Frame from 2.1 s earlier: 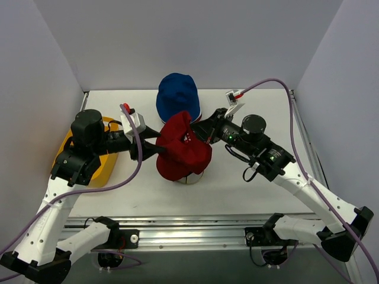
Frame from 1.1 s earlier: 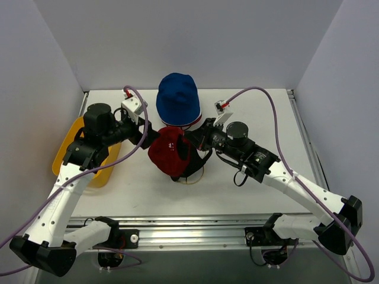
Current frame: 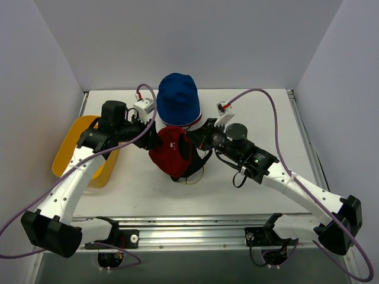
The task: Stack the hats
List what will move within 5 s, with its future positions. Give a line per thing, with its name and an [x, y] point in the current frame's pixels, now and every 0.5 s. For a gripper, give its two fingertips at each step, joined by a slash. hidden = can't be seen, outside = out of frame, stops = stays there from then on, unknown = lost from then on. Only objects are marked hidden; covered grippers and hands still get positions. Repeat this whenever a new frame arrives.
red cap: [171, 151] [172, 149] [179, 149] [185, 149] [191, 150] [192, 150] [194, 151] stops
robot's left gripper: [156, 139]/[163, 143] [160, 134]/[160, 134] [168, 132]/[168, 132] [172, 128]/[181, 132] [161, 139]/[171, 142] [161, 154]/[172, 157] [172, 157]/[183, 160] [172, 160]/[181, 164] [176, 172]/[186, 177] [183, 173]/[193, 179] [185, 172]/[195, 178]
robot's right gripper: [187, 133]/[188, 133] [188, 133]/[189, 133] [198, 133]/[200, 133] [214, 140]/[215, 141] [222, 142]/[223, 142] [221, 139]/[223, 139] [217, 136]/[222, 137] [220, 141]/[224, 142] [221, 163]/[224, 163] [206, 173]/[208, 172] [201, 171]/[203, 170]

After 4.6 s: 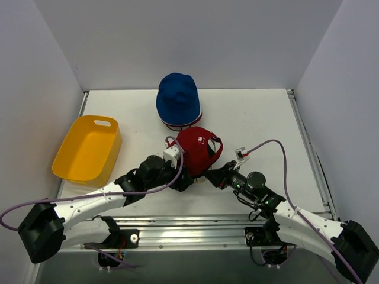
robot's left gripper: [184, 175]/[194, 181] [185, 172]/[195, 178] [176, 174]/[187, 180] [174, 175]/[184, 179] [176, 172]/[185, 176] [182, 175]/[182, 175] [182, 174]/[182, 174] [175, 162]/[176, 162] [185, 170]/[194, 176] [175, 166]/[188, 171] [180, 164]/[192, 168]
robot's right gripper: [204, 172]/[206, 171] [201, 171]/[203, 170] [202, 177]/[204, 176] [197, 184]/[199, 183] [194, 182]/[196, 181] [193, 184]/[195, 183] [193, 186]/[194, 185] [194, 186]/[196, 185] [192, 177]/[193, 176] stops

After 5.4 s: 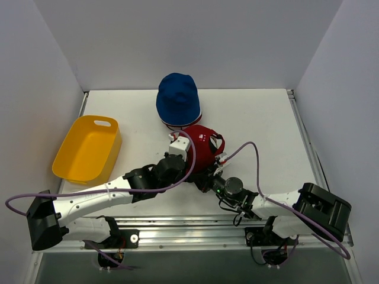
robot's left gripper: [186, 165]/[186, 165] [188, 165]/[188, 165] [189, 166]/[189, 166] [190, 166]/[190, 166] [191, 167]/[191, 167] [193, 169]/[193, 169] stops
robot's right gripper: [190, 174]/[192, 173] [195, 175]/[197, 174] [199, 178]/[201, 177] [200, 178]/[202, 177] [198, 178]/[201, 177] [195, 178]/[197, 177] [192, 178]/[194, 177] [191, 177]/[193, 176] [192, 177]/[195, 176] [195, 178]/[199, 177] [197, 184]/[198, 183]

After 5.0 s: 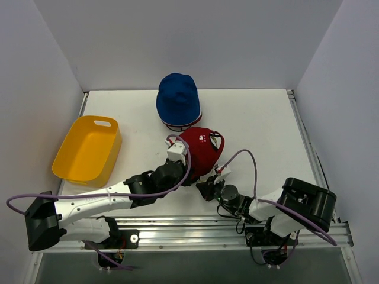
robot's left gripper: [193, 170]/[193, 170] [194, 170]/[194, 170] [195, 169]/[195, 169] [198, 170]/[198, 170] [200, 171]/[200, 171] [195, 167]/[202, 169] [189, 161]/[199, 165] [178, 146]/[190, 149] [184, 148]/[195, 151] [188, 148]/[199, 151] [191, 148]/[202, 151]
robot's right gripper: [197, 184]/[198, 183] [196, 186]/[198, 186] [193, 183]/[194, 183] [196, 183]/[197, 183] [200, 181]/[201, 180] [210, 173]/[211, 172] [213, 143]/[221, 143] [216, 132]/[225, 133] [225, 132]/[231, 132] [223, 128]/[230, 129] [219, 136]/[227, 136]

